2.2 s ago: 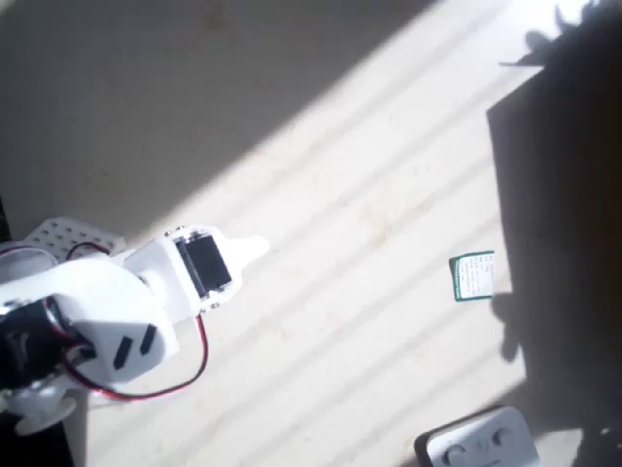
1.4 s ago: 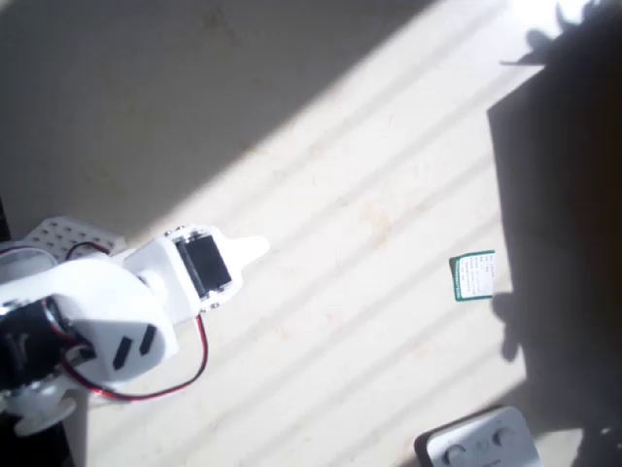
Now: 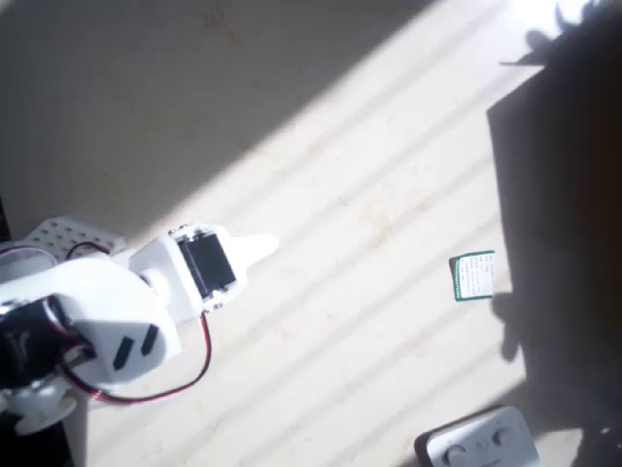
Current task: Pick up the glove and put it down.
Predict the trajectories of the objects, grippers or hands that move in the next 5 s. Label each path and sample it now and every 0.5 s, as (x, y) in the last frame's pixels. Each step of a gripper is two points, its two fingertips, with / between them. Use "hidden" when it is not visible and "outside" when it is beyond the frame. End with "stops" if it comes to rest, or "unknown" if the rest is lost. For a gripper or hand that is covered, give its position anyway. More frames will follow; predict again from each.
gripper: (268, 247)/(268, 247) (285, 249)/(285, 249) (413, 207)/(414, 207) outside outside outside outside outside outside outside outside

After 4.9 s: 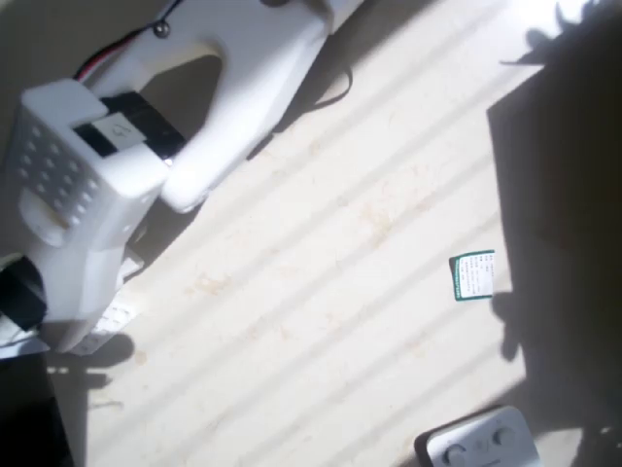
gripper: outside outside outside outside outside outside outside outside (545, 25)/(549, 22) (571, 246)/(575, 245) (511, 309)/(514, 308)

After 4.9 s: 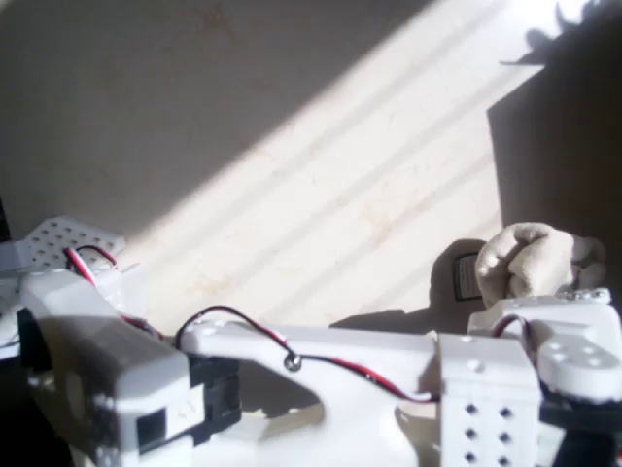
beige knit glove: (540, 296) (526, 296) (521, 297) stops
gripper: (524, 309)/(527, 309) (493, 310)/(496, 310) (488, 309)/(510, 307) (497, 320)/(558, 312) (503, 182)/(568, 150) (463, 151)/(517, 120) (461, 152)/(514, 121) (455, 153)/(456, 153) (455, 153)/(455, 153) (473, 147)/(474, 147) (518, 154)/(518, 154)

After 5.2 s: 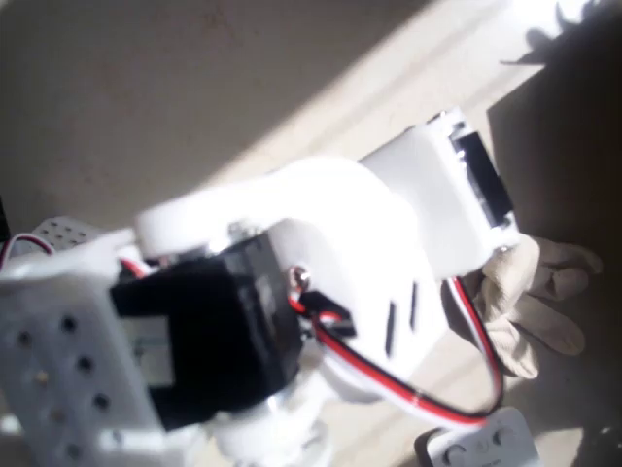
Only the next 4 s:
gripper: (457, 178)/(457, 178) (329, 218)/(329, 218) (279, 232)/(279, 232) (270, 233)/(270, 233) (272, 232)/(272, 232) (272, 232)/(272, 232) (260, 236)/(260, 236) stops

